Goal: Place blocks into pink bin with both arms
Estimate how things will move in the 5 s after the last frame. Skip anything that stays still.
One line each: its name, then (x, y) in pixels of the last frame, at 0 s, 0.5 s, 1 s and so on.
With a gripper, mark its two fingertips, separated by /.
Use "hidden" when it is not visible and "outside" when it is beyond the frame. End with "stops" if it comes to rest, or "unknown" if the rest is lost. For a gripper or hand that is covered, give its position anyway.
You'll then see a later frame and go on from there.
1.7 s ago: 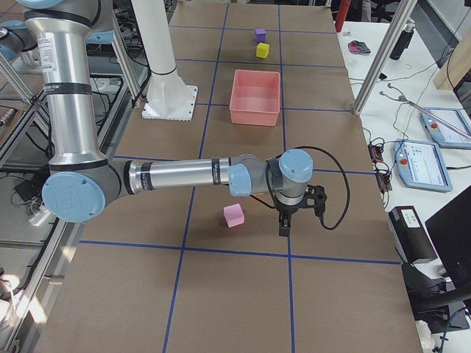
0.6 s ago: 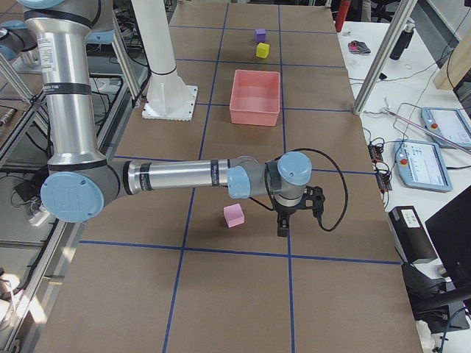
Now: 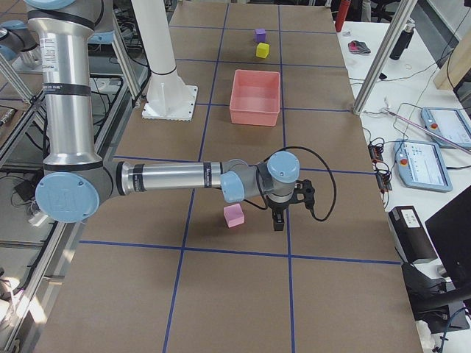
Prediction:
pink block: (234, 215) (234, 215) (234, 215) (234, 215) (234, 215) (234, 215) (237, 210) (241, 201) (252, 165) (265, 117) (263, 95)
robot's left gripper: outside outside outside outside outside/(270, 0) outside/(270, 0) (271, 2)/(269, 8) (271, 18)/(269, 24) (267, 33)/(263, 39) (264, 40)/(260, 46) (263, 43)/(259, 49)
robot's right gripper: (274, 202)/(276, 226) (252, 202)/(257, 224) (242, 202)/(248, 223) (237, 201)/(243, 221) (234, 202)/(240, 221) (232, 205)/(239, 224) (232, 209)/(236, 222) (240, 193)/(243, 205) (268, 150)/(270, 160) (271, 111)/(271, 120) (265, 90)/(264, 99)

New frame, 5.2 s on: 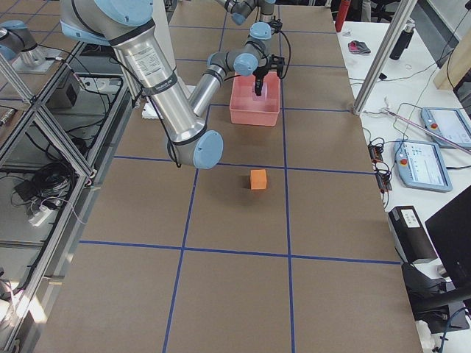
pink block: (260, 90) (252, 94) (252, 98) (252, 102) stops
orange block: (258, 179) (258, 179) (258, 179) (258, 179) (258, 179) (258, 179) (258, 180) (258, 180) (258, 180) (258, 180) (260, 161)
yellow block: hidden (262, 51) (260, 58) (258, 65) (255, 72) (251, 85) (249, 91) (247, 94) stops
robot's left gripper: (263, 44)/(258, 50) (262, 48)/(260, 52) (263, 48)/(263, 51) (262, 50)/(265, 52) (253, 70)/(256, 74) (248, 84)/(250, 89) (247, 86)/(248, 91) (246, 85)/(249, 91) (247, 84)/(249, 91) (254, 75)/(257, 82) (268, 44)/(269, 49)
robot's right gripper: (260, 87)/(259, 96) (251, 91)/(250, 98) (248, 90)/(246, 103) (254, 91)/(251, 105) (269, 116)/(267, 131) (272, 147)/(271, 162) (267, 164)/(268, 179) (264, 171)/(265, 187) (260, 171)/(261, 187) (257, 173)/(258, 186) (261, 160)/(262, 170)

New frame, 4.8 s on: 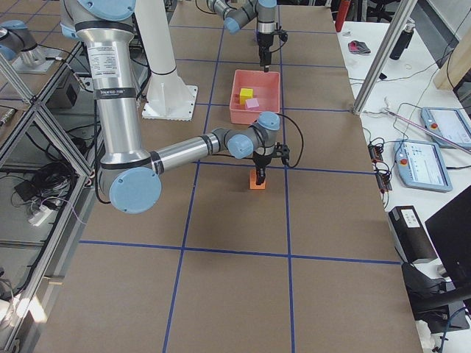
orange block: (258, 179) (264, 137) (269, 96) (257, 92) (259, 91) (263, 93) (268, 100) (269, 101) (269, 101) hidden hidden
robot's left gripper: (263, 61)/(266, 66) (272, 27)/(270, 32) (278, 11)/(273, 16) (278, 9)/(273, 14) (278, 9)/(272, 14) (272, 10)/(267, 15) (264, 17)/(263, 23) (259, 23)/(262, 29) (259, 26)/(261, 33) (259, 30)/(261, 36) (260, 33)/(262, 37)
robot's right gripper: (258, 171)/(259, 181) (272, 134)/(271, 143) (271, 93)/(268, 102) (257, 87)/(254, 95) (260, 87)/(258, 95) (263, 87)/(261, 94) (265, 82)/(261, 94) (271, 80)/(267, 93) (276, 87)/(272, 100) (277, 89)/(274, 102) (282, 91)/(278, 105)

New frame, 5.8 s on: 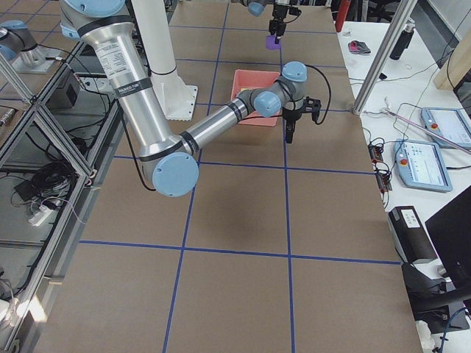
purple block: (273, 43) (264, 59) (255, 76) (252, 78) (259, 86) stops
robot's left gripper: (270, 42)/(274, 44) (260, 63)/(264, 66) (253, 73)/(256, 78) (250, 76)/(253, 81) (249, 73)/(254, 80) (252, 59)/(258, 64) (256, 31)/(257, 36) (266, 5)/(263, 12) outside outside outside
robot's right gripper: (291, 128)/(289, 144) (288, 142)/(287, 158) (288, 142)/(286, 158) (288, 142)/(286, 158) (288, 142)/(287, 159) (289, 146)/(286, 164) (281, 171)/(279, 192) (273, 188)/(273, 211) (270, 196)/(269, 220) (267, 204)/(267, 228) (268, 206)/(268, 230)

